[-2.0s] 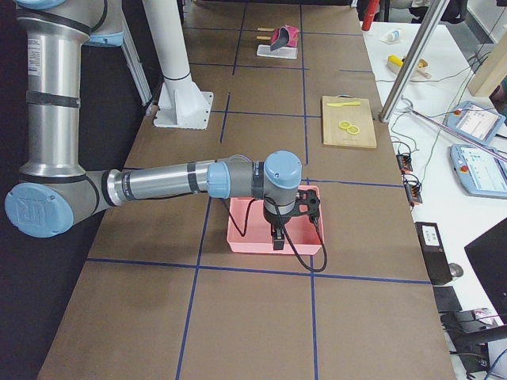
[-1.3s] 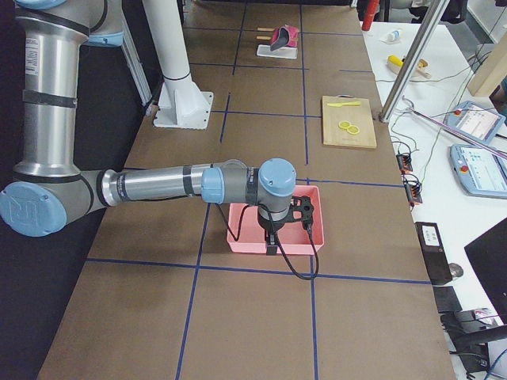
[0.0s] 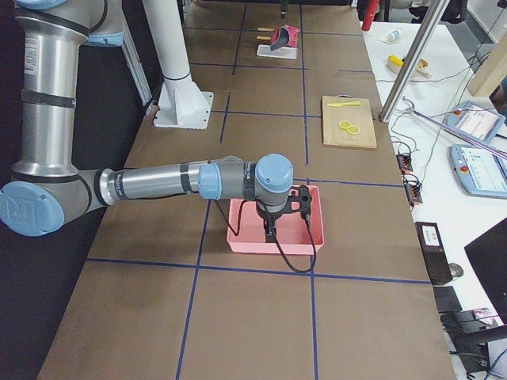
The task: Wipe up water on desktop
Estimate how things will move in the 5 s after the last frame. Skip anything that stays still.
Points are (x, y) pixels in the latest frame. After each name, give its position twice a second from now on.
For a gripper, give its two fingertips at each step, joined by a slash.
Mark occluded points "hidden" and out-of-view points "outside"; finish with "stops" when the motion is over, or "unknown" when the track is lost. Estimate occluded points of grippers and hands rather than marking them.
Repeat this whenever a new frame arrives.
pink and grey cloth: (284, 37) (284, 37) (285, 37) (285, 38) (286, 37) (287, 36) (288, 37) (285, 47) (281, 58) (281, 68) (283, 80)
robot's left gripper: (283, 16)/(280, 22) (283, 25)/(280, 32) (284, 28)/(281, 36) (285, 32)/(282, 37) (285, 35)/(285, 36) (286, 32)/(286, 33) (287, 34)/(287, 35) (281, 48)/(282, 48) (277, 58)/(277, 58) (279, 67)/(279, 67) (279, 72)/(279, 73)
robot's right gripper: (267, 209)/(269, 236) (267, 207)/(269, 234) (267, 207)/(269, 234) (267, 207)/(269, 234) (267, 207)/(269, 234) (267, 207)/(269, 234) (272, 191)/(274, 218) (284, 160)/(287, 184) (293, 125)/(298, 147) (292, 97)/(296, 114) (282, 83)/(287, 99)

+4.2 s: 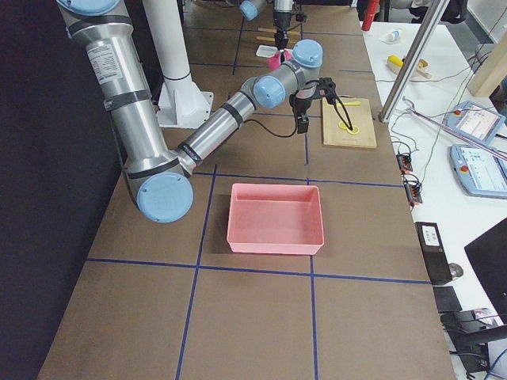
pink and grey cloth: (280, 62) (282, 73) (283, 81) (282, 84) (281, 86) (279, 88) (275, 90) (273, 91) (273, 92) (272, 92) (270, 97)
robot's left gripper: (277, 62)/(278, 62) (279, 70)/(279, 70) (279, 74)/(279, 74) (280, 77)/(280, 77) (280, 79)/(280, 79) (275, 82)/(275, 83) (271, 84)/(271, 84) (270, 83)/(270, 83) (268, 84)/(268, 84) (267, 84)/(268, 85) (268, 79)/(271, 81)
robot's right gripper: (295, 112)/(300, 133) (287, 89)/(291, 106) (281, 80)/(286, 96) (281, 77)/(287, 91) (273, 76)/(283, 88) (269, 79)/(280, 89) (267, 80)/(278, 90) (267, 82)/(276, 90) (268, 84)/(272, 87) (270, 86)/(271, 87) (267, 91)/(268, 92)

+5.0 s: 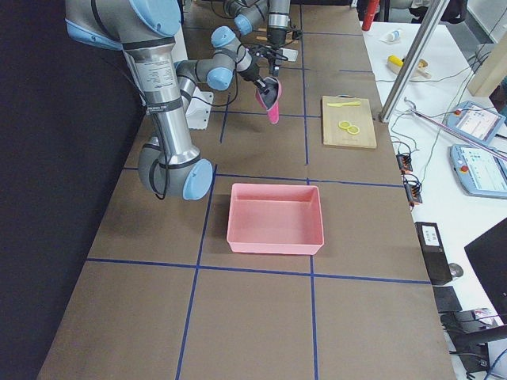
pink and grey cloth: (269, 97) (257, 126) (259, 125) (265, 120) (266, 122) (262, 134) (258, 147) (260, 133) (262, 134) (261, 155) (266, 162)
robot's left gripper: (269, 78)/(273, 80) (289, 61)/(294, 63) (301, 43)/(303, 45) (310, 30)/(310, 33) (314, 16)/(312, 21) (311, 13)/(308, 18) (311, 11)/(307, 17) outside/(307, 5) outside stops
robot's right gripper: (267, 93)/(267, 93) (255, 118)/(255, 119) (252, 131)/(252, 132) (259, 119)/(259, 119) (269, 115)/(268, 116) (258, 150)/(258, 150) (256, 144)/(256, 145) (260, 117)/(260, 118) (262, 125)/(262, 126) (259, 152)/(259, 153) (266, 149)/(266, 150)

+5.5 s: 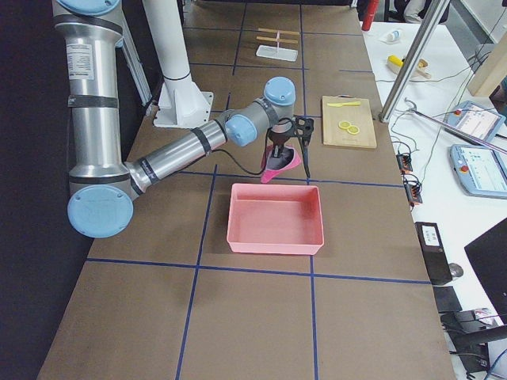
pink and grey cloth: (280, 162) (280, 184) (280, 206) (279, 219) (278, 222) stops
robot's left gripper: outside outside outside outside outside outside outside outside/(282, 1) stops
robot's right gripper: (279, 154)/(279, 155) (276, 198)/(276, 199) (280, 209)/(280, 210) (280, 202)/(280, 207) (288, 184)/(289, 206) (286, 205)/(289, 231) (277, 232)/(278, 261) stops

